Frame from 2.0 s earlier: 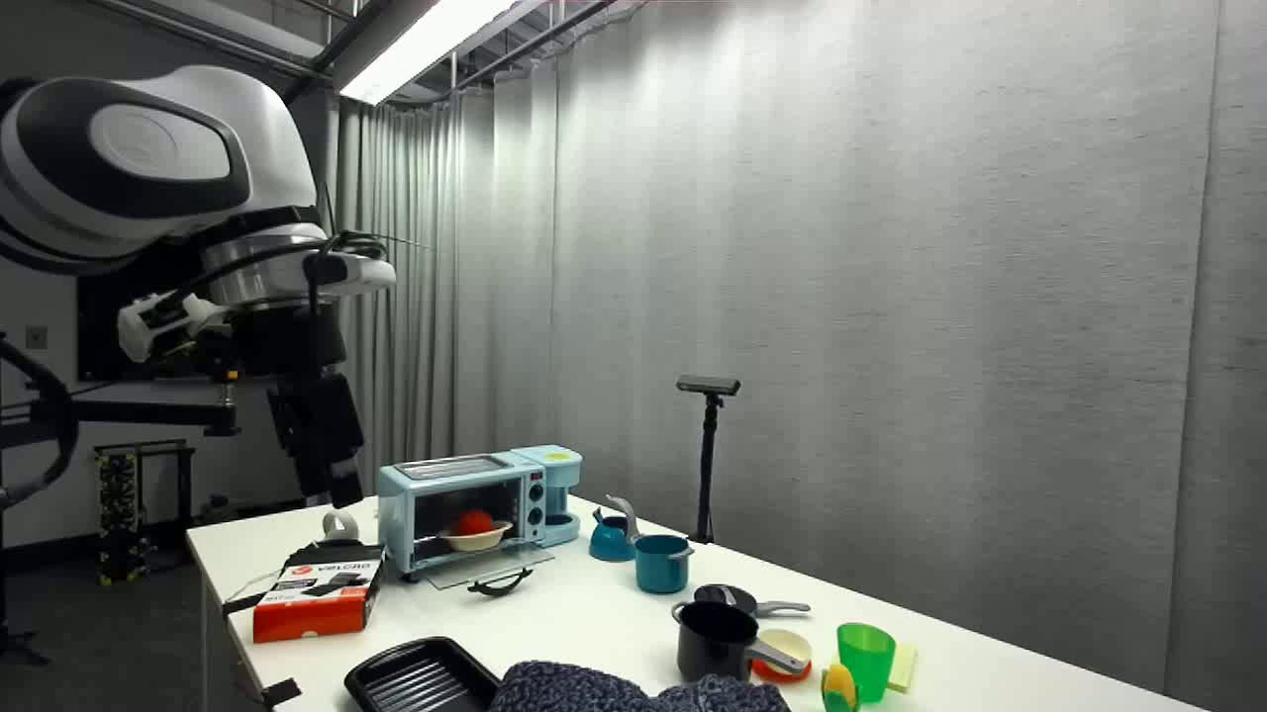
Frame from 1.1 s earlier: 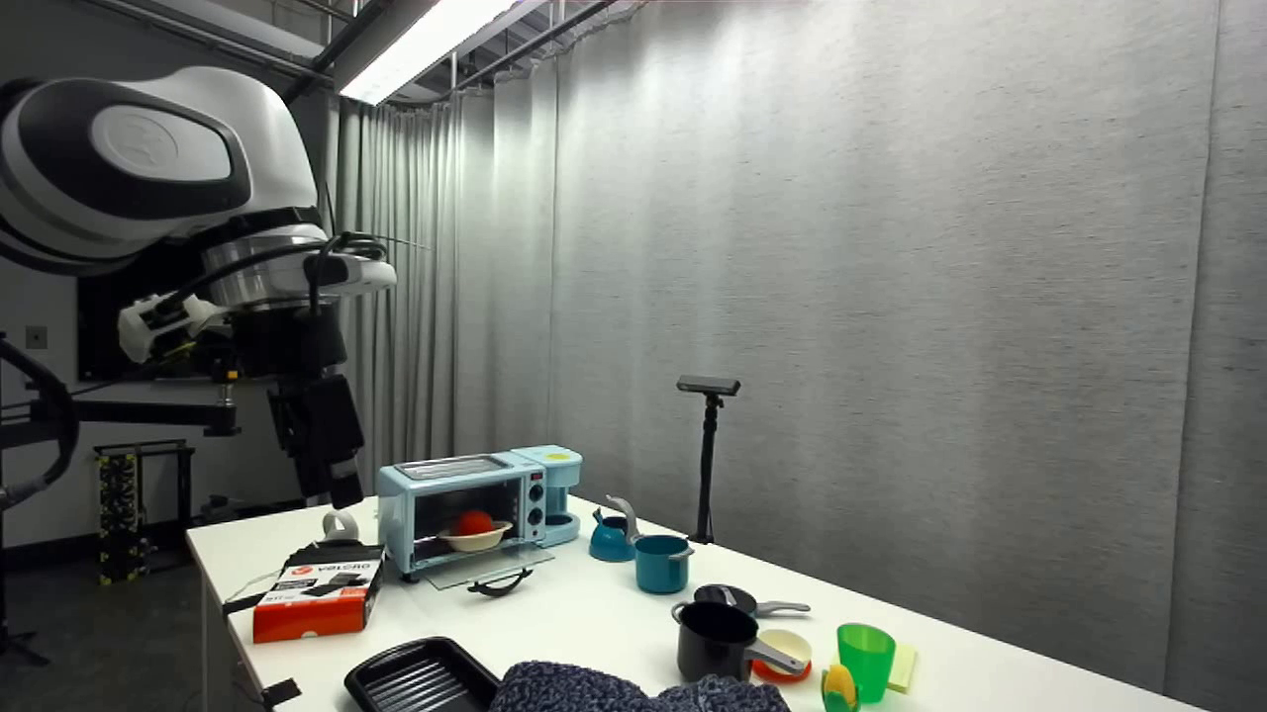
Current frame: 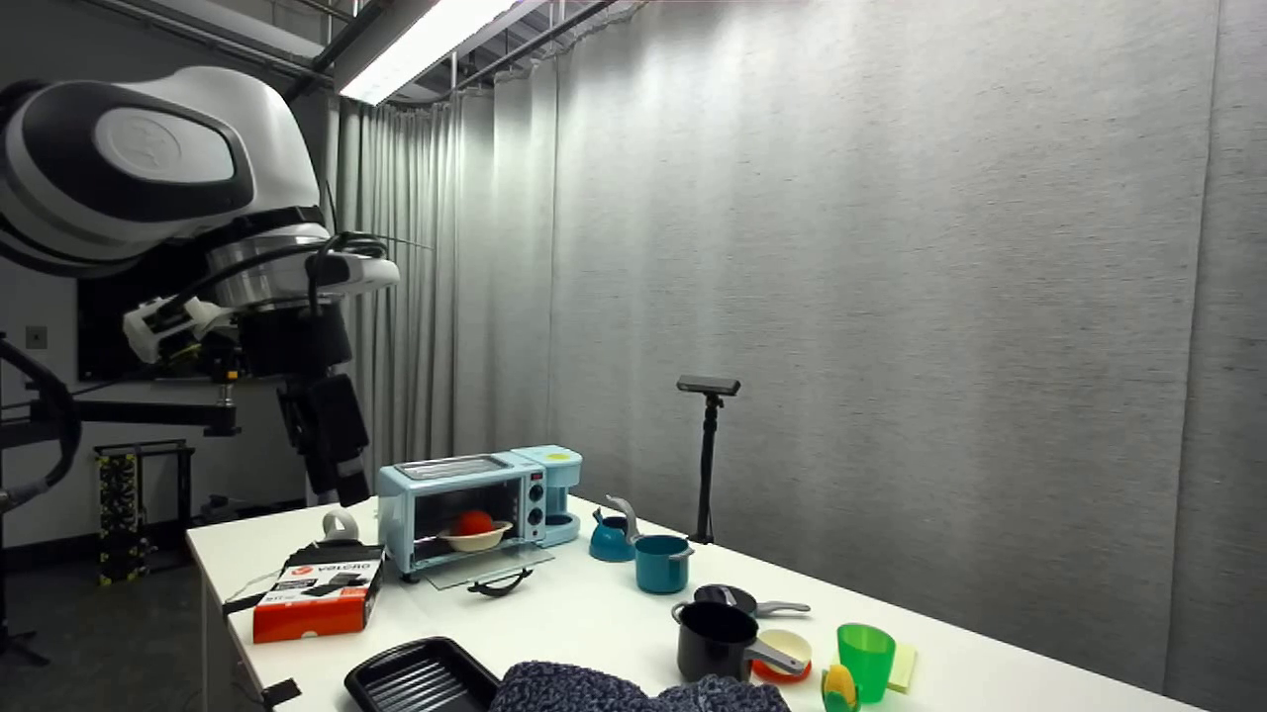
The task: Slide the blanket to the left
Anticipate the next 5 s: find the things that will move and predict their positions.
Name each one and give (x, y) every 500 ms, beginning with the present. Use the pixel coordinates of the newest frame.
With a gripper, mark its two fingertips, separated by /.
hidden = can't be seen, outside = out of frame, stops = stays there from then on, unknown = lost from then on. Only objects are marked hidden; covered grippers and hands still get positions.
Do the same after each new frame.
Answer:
dark blue knitted blanket: (630, 698) (630, 698) (630, 698) (630, 698) (630, 698) (630, 698) (634, 698) (638, 691) (642, 680) stops
gripper: (359, 497)/(332, 488) (450, 580)/(447, 542) (507, 700)/(514, 637) outside/(506, 666) outside outside outside outside outside (578, 669)/(578, 668) (563, 677)/(563, 677)

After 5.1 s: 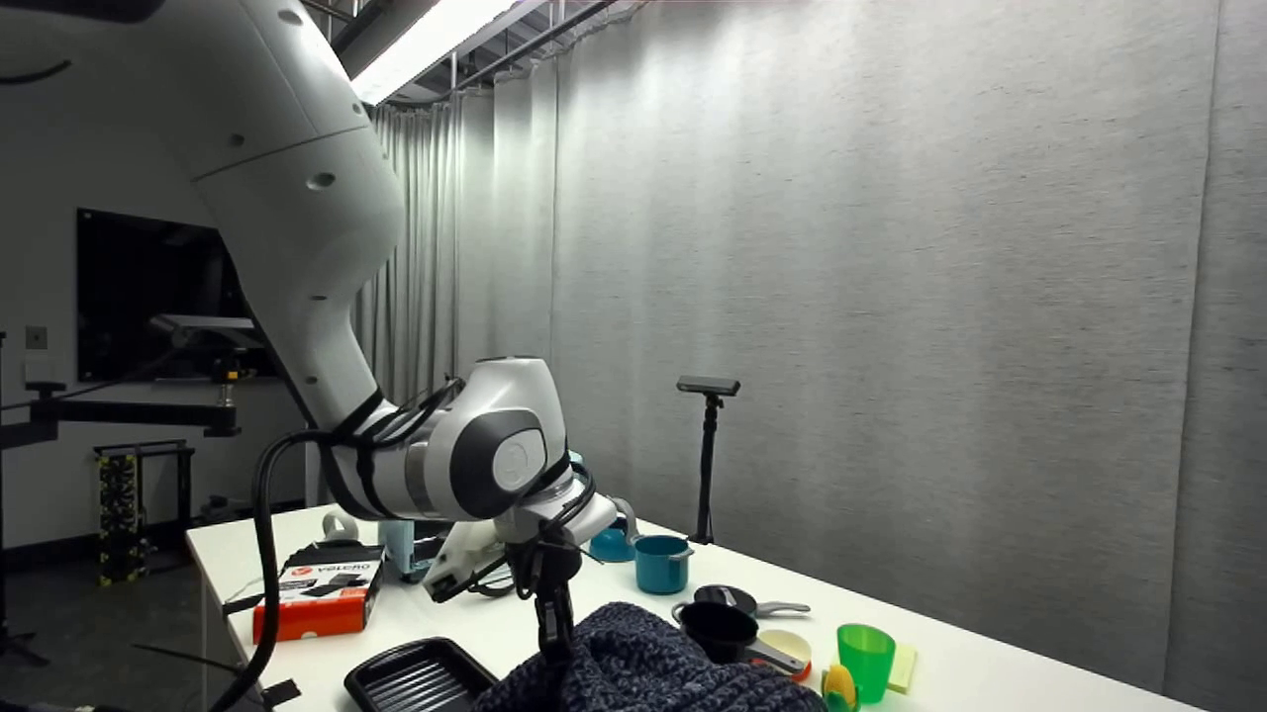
dark blue knitted blanket: (643, 676) (643, 676) (643, 676) (643, 676) (642, 676) (624, 663) (594, 644) (568, 629) stops
gripper: (568, 675)/(568, 674) (614, 655)/(614, 654) (696, 679)/(696, 678) outside outside outside (567, 688)/(567, 687) (534, 641)/(534, 641) (540, 611)/(540, 610) (639, 582)/(639, 582) (696, 670)/(696, 670)

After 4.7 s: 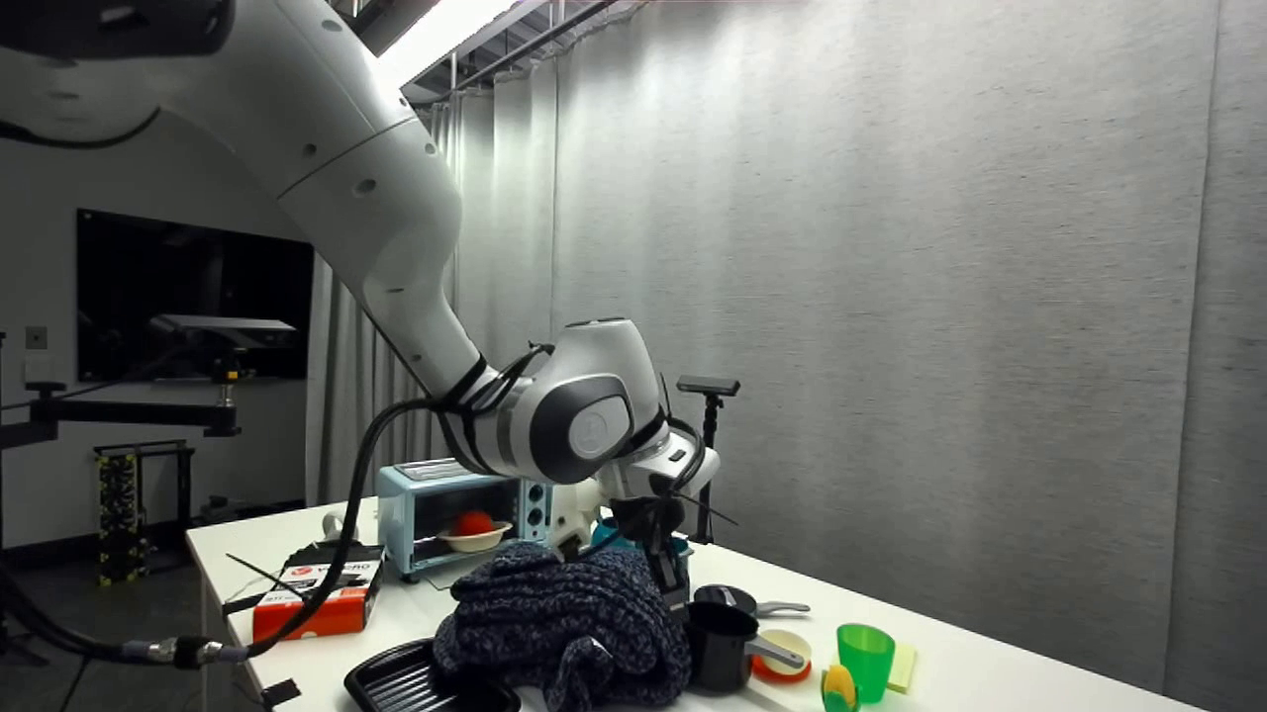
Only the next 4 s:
gripper: (678, 615)/(678, 615) (666, 702)/(666, 702) (607, 685)/(607, 684) (580, 661)/(580, 661) (552, 616)/(552, 615) (536, 598)/(536, 597) (542, 559)/(542, 559) (535, 528)/(535, 528) (540, 527)/(539, 526)

